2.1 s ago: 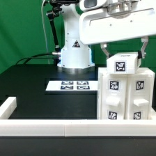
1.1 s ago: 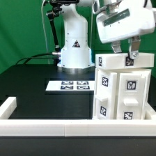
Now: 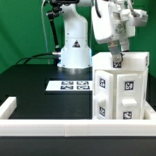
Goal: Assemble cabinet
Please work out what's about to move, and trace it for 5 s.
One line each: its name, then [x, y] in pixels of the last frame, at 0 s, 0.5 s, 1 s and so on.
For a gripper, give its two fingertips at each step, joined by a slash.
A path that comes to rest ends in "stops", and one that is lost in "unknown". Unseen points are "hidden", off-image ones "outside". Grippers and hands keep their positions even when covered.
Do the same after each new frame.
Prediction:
white cabinet door: [104, 97] [102, 96] [99, 96] [98, 96] [98, 96] [98, 96] [98, 96] [98, 96] [98, 95] stops
gripper: [126, 58]/[119, 61] [128, 55]/[121, 58] [131, 48]/[124, 49] [122, 49]/[143, 46] [118, 49]/[149, 44] [112, 50]/[148, 45] [118, 52]/[145, 48] [118, 58]/[138, 52] [117, 63]/[134, 58] [117, 63]/[133, 59] [111, 63]/[134, 60]

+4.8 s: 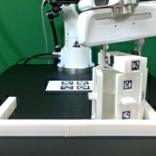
white cabinet door: [98, 95] [97, 94] [95, 93] [96, 93] [96, 93] [96, 93] stops
white cabinet door: [127, 99] [125, 101] [123, 101] [123, 101] [124, 101] [123, 101] [121, 101] stops
gripper: [112, 63]/[134, 59] [110, 63]/[134, 60] [109, 63]/[132, 61] [110, 62]/[128, 61] [115, 61]/[125, 61] [121, 59]/[119, 61] [123, 58]/[116, 61] [126, 56]/[117, 60] [131, 46]/[120, 47] [125, 47]/[130, 47] [121, 49]/[143, 45]

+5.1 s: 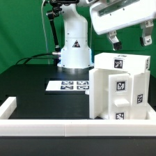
white cabinet top: [122, 62] [122, 62] [122, 62] [122, 62] [122, 62] [122, 63] [122, 63] [123, 62] [123, 62] [126, 62] [127, 62]
white cabinet body: [122, 95] [122, 95] [122, 95] [122, 95] [122, 95] [122, 95] [122, 95] [123, 95] [126, 95] [127, 95] [128, 95]
white cabinet door: [95, 92] [95, 92] [95, 92] [95, 92] [95, 92] [95, 92] [95, 92] [96, 90] [104, 88] [107, 87] [110, 87]
white cabinet door: [120, 101] [120, 101] [120, 101] [120, 101] [120, 101] [120, 101] [118, 101] [113, 101] [106, 100] [107, 99] [107, 98]
gripper: [120, 49]/[144, 45] [113, 50]/[149, 44] [112, 52]/[145, 46] [111, 52]/[135, 46] [109, 56]/[125, 52] [112, 65]/[130, 60] [114, 64]/[127, 61] [110, 64]/[130, 61] [110, 63]/[134, 61] [112, 63]/[136, 60] [108, 55]/[143, 52]

